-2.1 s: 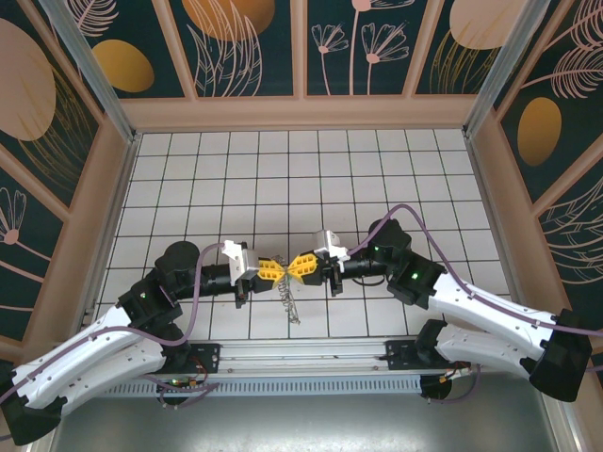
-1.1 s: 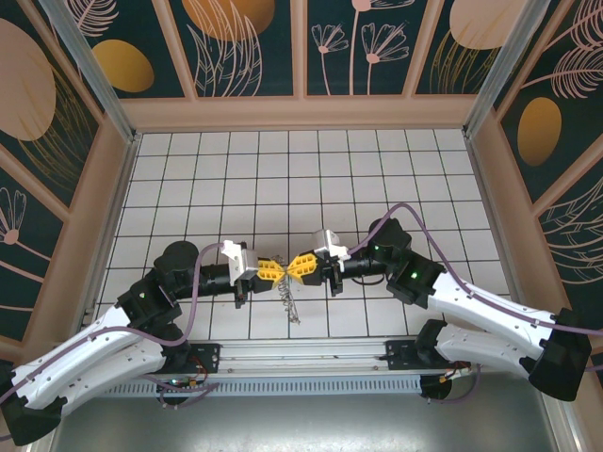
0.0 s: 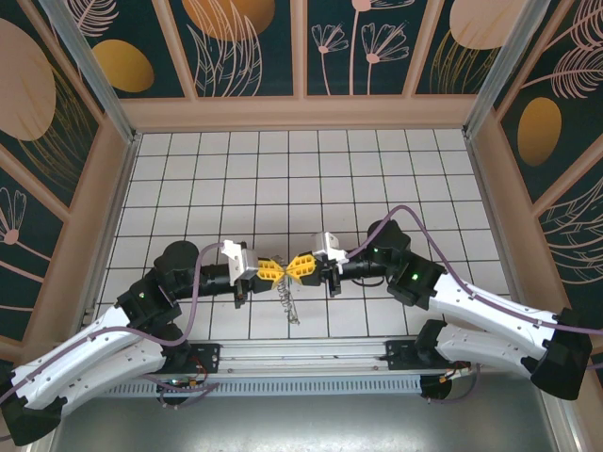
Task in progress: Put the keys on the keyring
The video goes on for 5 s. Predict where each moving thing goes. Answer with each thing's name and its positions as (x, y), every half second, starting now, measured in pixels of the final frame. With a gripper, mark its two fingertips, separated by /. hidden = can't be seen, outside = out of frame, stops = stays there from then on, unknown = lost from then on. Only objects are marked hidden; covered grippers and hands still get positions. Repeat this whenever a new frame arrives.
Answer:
small green key: (286, 274) (286, 273) (286, 274) (286, 274) (286, 273) (286, 274) (288, 277) (289, 280) (293, 284) (295, 282) (292, 277)
robot's right gripper: (287, 273)/(287, 273) (287, 271)/(287, 271) (287, 272)/(287, 272) (287, 272)/(287, 272) (286, 271)/(286, 271) (287, 272)/(287, 272) (289, 275)/(289, 275) (291, 278)/(291, 278) (292, 282)/(292, 282) (296, 281)/(296, 280) (298, 287)/(297, 280)

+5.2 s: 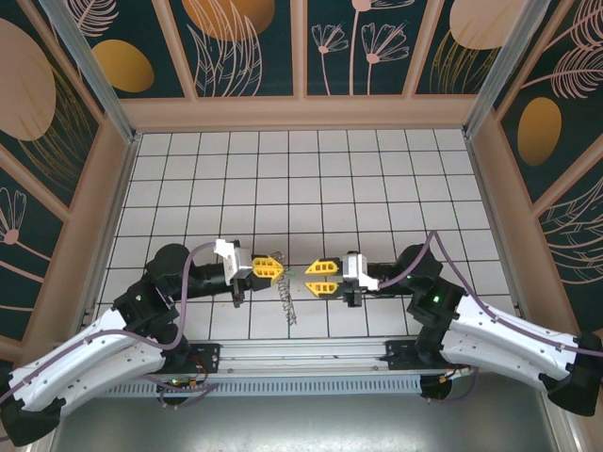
small green key: (291, 275) (291, 279) (291, 281) (290, 279) (289, 272) (289, 264) stops
robot's left gripper: (283, 268)/(283, 268) (285, 275)/(285, 275) (286, 276)/(286, 276) (286, 276)/(286, 276) (285, 273)/(285, 273) (285, 256)/(287, 262) (284, 264)/(284, 264) (285, 269)/(285, 269) (282, 257)/(284, 262) (281, 265)/(281, 265) (282, 267)/(282, 267)
robot's right gripper: (305, 283)/(305, 274) (298, 286)/(298, 275) (293, 284)/(293, 272) (290, 283)/(289, 272) (287, 275)/(287, 275) (288, 262)/(288, 262) (288, 265)/(288, 265) (287, 269)/(287, 269) (286, 261)/(286, 261) (285, 265)/(286, 262) (284, 267)/(284, 267)

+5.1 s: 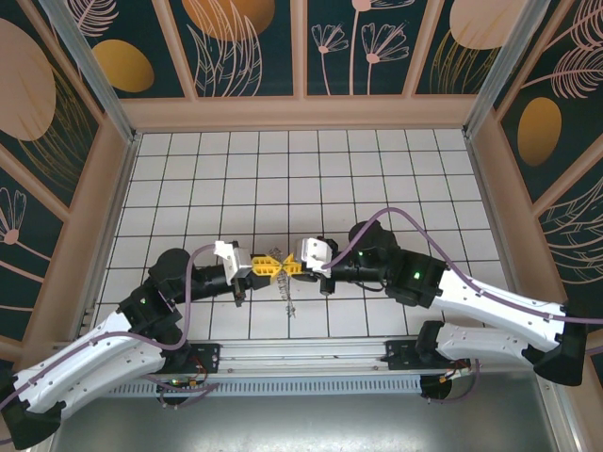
robot's right gripper: (285, 267)/(285, 267) (285, 262)/(285, 262) (286, 265)/(286, 264) (285, 266)/(285, 266) (287, 263)/(287, 263) (286, 262)/(286, 262) (285, 263)/(285, 263) (287, 262)/(287, 262) (288, 261)/(288, 261) (288, 259)/(289, 258) (289, 261)/(291, 252)

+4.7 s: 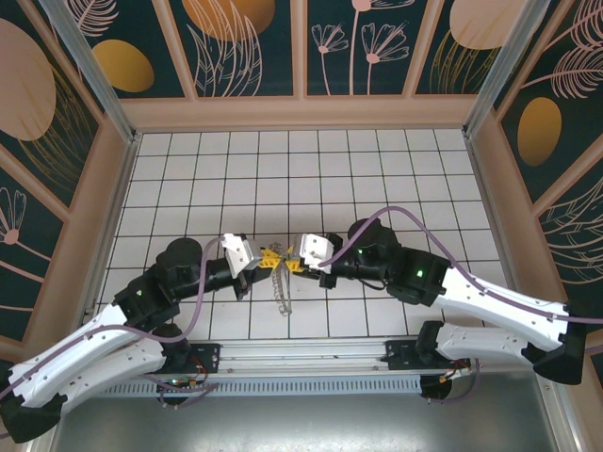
large metal keyring with small rings: (281, 279) (286, 284) (284, 284) (284, 274) (281, 276) (278, 287) (282, 286) (276, 294) (263, 299) (271, 294) (283, 285)
small green key: (285, 260) (285, 261) (285, 263) (286, 261) (284, 262) (285, 266) (287, 267) (288, 269) stops
robot's left gripper: (280, 259)/(280, 259) (279, 260)/(279, 260) (279, 263)/(279, 263) (282, 258)/(284, 262) (281, 258)/(282, 261) (278, 263)/(278, 263) (283, 264)/(283, 264) (286, 270)/(286, 270) (285, 272)/(285, 272) stops
robot's right gripper: (288, 262)/(290, 254) (289, 261)/(291, 250) (285, 265)/(287, 256) (289, 263)/(289, 263) (285, 261)/(285, 261) (285, 268)/(286, 261) (286, 264)/(286, 264) (285, 269)/(285, 269) (281, 274)/(281, 274) (289, 273)/(289, 273) (292, 273)/(292, 273)

